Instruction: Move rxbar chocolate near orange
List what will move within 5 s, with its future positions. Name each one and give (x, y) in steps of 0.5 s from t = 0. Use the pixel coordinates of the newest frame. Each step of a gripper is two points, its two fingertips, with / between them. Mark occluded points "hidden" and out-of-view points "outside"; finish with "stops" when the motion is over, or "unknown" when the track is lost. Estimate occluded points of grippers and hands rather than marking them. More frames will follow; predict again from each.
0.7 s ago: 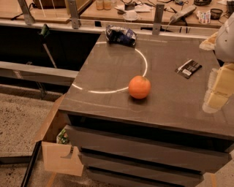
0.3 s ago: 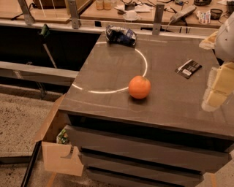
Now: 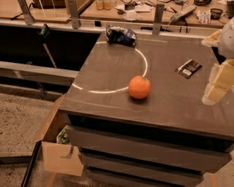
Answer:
robot gripper with yellow fingers: (207, 102)/(203, 43) (213, 85)/(226, 46) (210, 78)/(231, 46) (202, 75)/(226, 45) (199, 74)/(224, 46) (194, 74)/(220, 48) (188, 76)/(212, 50) (184, 77)/(207, 54) (181, 77)/(201, 57) (180, 75)/(195, 60) (182, 72)/(190, 61)

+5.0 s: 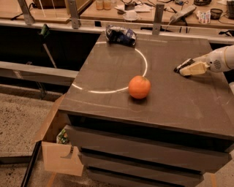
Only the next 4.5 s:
black rxbar chocolate bar: (187, 68) (186, 70) (185, 73) (184, 72) (182, 74) (178, 78) (174, 86) (170, 92) (167, 95) (165, 97)
robot gripper with yellow fingers: (182, 72)/(190, 61) (181, 75)/(188, 63) (181, 77)/(187, 65) (180, 77)/(186, 65) (178, 80)/(184, 65) (175, 85)/(180, 68) (171, 93)/(175, 74) (167, 98)/(171, 79) (165, 101)/(169, 81) (166, 106)/(172, 79)

